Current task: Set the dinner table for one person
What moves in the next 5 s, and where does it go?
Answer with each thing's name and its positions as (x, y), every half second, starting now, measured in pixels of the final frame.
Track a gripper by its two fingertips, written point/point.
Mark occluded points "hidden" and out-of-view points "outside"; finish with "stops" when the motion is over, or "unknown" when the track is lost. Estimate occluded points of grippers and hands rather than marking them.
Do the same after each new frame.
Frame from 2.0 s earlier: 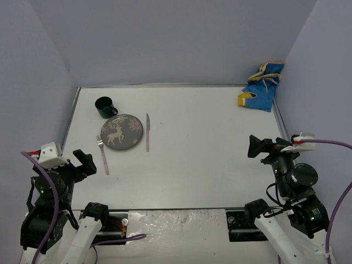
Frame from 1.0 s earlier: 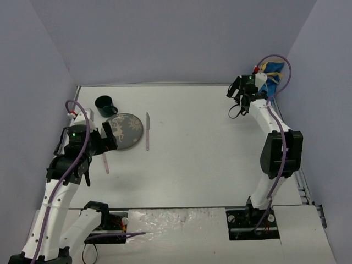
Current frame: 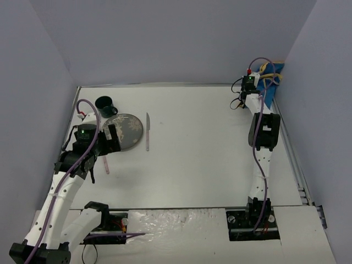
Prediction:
blue Pikachu placemat: (262, 88) (223, 109) (202, 120) (202, 120) (202, 120) (202, 120) (202, 120) (202, 120) (202, 120) (200, 119) (192, 116)
left gripper: (92, 127)/(112, 124) (96, 124)/(114, 122) (125, 119)/(142, 120) (182, 113)/(196, 121) (202, 128)/(213, 139) (211, 135)/(219, 146) (212, 137)/(216, 142) (210, 134)/(212, 136) (194, 124)/(197, 125) (184, 115)/(186, 116) (165, 99)/(167, 100)
right gripper: (243, 99)/(245, 100) (203, 120)/(205, 121) (182, 138)/(194, 138) (219, 124)/(231, 129) (227, 133)/(239, 138) (230, 137)/(242, 143) (230, 138)/(241, 143) (224, 138)/(236, 143) (207, 141)/(214, 145) (204, 143)/(207, 144) (215, 123)/(217, 125)

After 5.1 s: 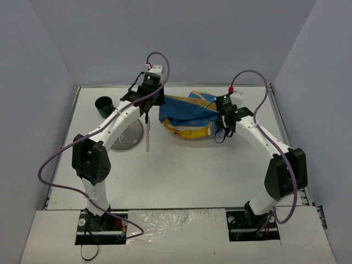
blue Pikachu placemat: (190, 116) (199, 98) (187, 102) (223, 90) (208, 124) (206, 132) stops
left gripper: (162, 96)/(164, 97) (136, 54)/(138, 56) (142, 55)/(144, 57) (172, 59)/(173, 61) (158, 124)/(160, 128) (151, 109)/(161, 121) (157, 101)/(170, 100) (160, 106)/(172, 105) (162, 107)/(174, 106) (165, 93)/(177, 92) (173, 100)/(183, 100)
right gripper: (216, 120)/(218, 122) (247, 98)/(249, 100) (248, 98)/(250, 99) (264, 86)/(266, 88) (241, 148)/(244, 150) (231, 141)/(244, 148) (235, 121)/(247, 127) (245, 123)/(257, 131) (247, 123)/(259, 132) (231, 124)/(243, 131) (229, 139)/(241, 147)

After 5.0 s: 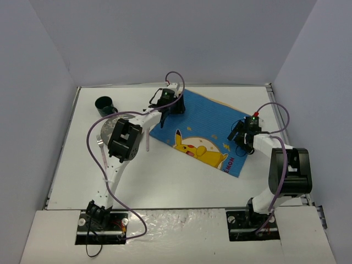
grey reindeer plate: (122, 132) (122, 132) (122, 132) (122, 132) (122, 132) (122, 131) (123, 129) (123, 130) (127, 128) (159, 114) (201, 116)
left gripper: (173, 100)/(183, 100) (169, 95)/(179, 94) (158, 80)/(174, 78) (115, 112)/(129, 105) (104, 147)/(110, 140) (109, 149)/(112, 144) (113, 147)/(114, 143) (113, 148)/(114, 143) (117, 145)/(118, 141) (148, 128)/(149, 125) (186, 125)/(187, 122)
right gripper: (229, 139)/(241, 147) (229, 141)/(240, 150) (235, 124)/(249, 132) (228, 126)/(244, 133) (212, 135)/(230, 139) (208, 137)/(226, 141) (208, 138)/(226, 142) (208, 138)/(225, 142) (208, 137)/(226, 141) (209, 134)/(227, 138) (213, 133)/(231, 138)

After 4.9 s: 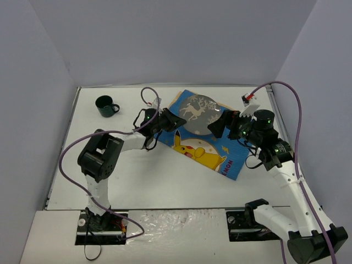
grey reindeer plate: (200, 114) (203, 124) (204, 127) (204, 131) stops
dark green mug: (107, 106) (107, 106) (107, 106) (107, 106) (107, 106) (107, 106) (107, 106) (107, 106) (108, 106) (109, 106) (122, 108)
left gripper: (185, 123)/(186, 120) (189, 131)/(190, 128) (190, 135)/(190, 132) (187, 139)/(192, 133) (179, 141)/(190, 132) (127, 99)/(142, 95) (103, 92)/(117, 89) (94, 104)/(103, 100) (95, 104)/(99, 102) (98, 103)/(100, 101) (112, 104)/(114, 102)
right gripper: (212, 133)/(231, 138) (214, 134)/(232, 139) (215, 136)/(233, 141) (215, 137)/(233, 143) (217, 139)/(234, 144) (217, 137)/(234, 140) (216, 135)/(233, 138) (213, 135)/(230, 137) (211, 135)/(228, 137) (209, 136)/(225, 138) (189, 138)/(203, 136)

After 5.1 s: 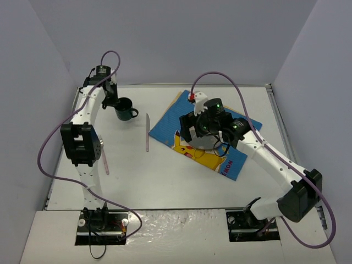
dark green mug: (125, 109) (151, 114) (156, 119) (164, 128) (195, 124) (242, 117) (249, 121) stops
left gripper: (115, 104)/(117, 102) (141, 109)/(144, 108) (147, 114)/(149, 113) (140, 102)/(149, 100) (123, 101)/(138, 100) (113, 121)/(130, 120) (113, 124)/(129, 124) (113, 124)/(129, 124) (112, 124)/(129, 124) (108, 133)/(125, 130) (94, 160)/(113, 151)
right gripper: (184, 139)/(198, 136) (168, 137)/(174, 120) (165, 131)/(167, 123) (171, 134)/(172, 129) (200, 128)/(202, 125) (246, 122)/(248, 121) (253, 126)/(255, 124) (252, 127)/(255, 125) (250, 128)/(257, 126) (243, 127)/(258, 125) (232, 119)/(247, 122)

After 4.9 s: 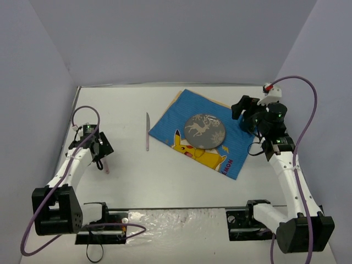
pink-handled fork: (103, 155) (103, 154) (102, 153) (129, 125) (159, 106) (173, 115) (175, 118) stops
left gripper: (95, 160)/(113, 151) (92, 163)/(111, 152) (102, 156)/(105, 154) (128, 127)/(131, 127) (157, 108)/(159, 109) (171, 117)/(173, 118) (172, 118)/(176, 120) (168, 114)/(177, 118) (140, 129)/(149, 130) (141, 138)/(149, 137) (145, 136)/(150, 136)
right gripper: (234, 118)/(249, 120) (223, 127)/(239, 130) (219, 131)/(236, 133) (220, 132)/(236, 135) (221, 136)/(238, 138) (224, 139)/(240, 142) (225, 141)/(241, 143) (225, 141)/(242, 144) stops

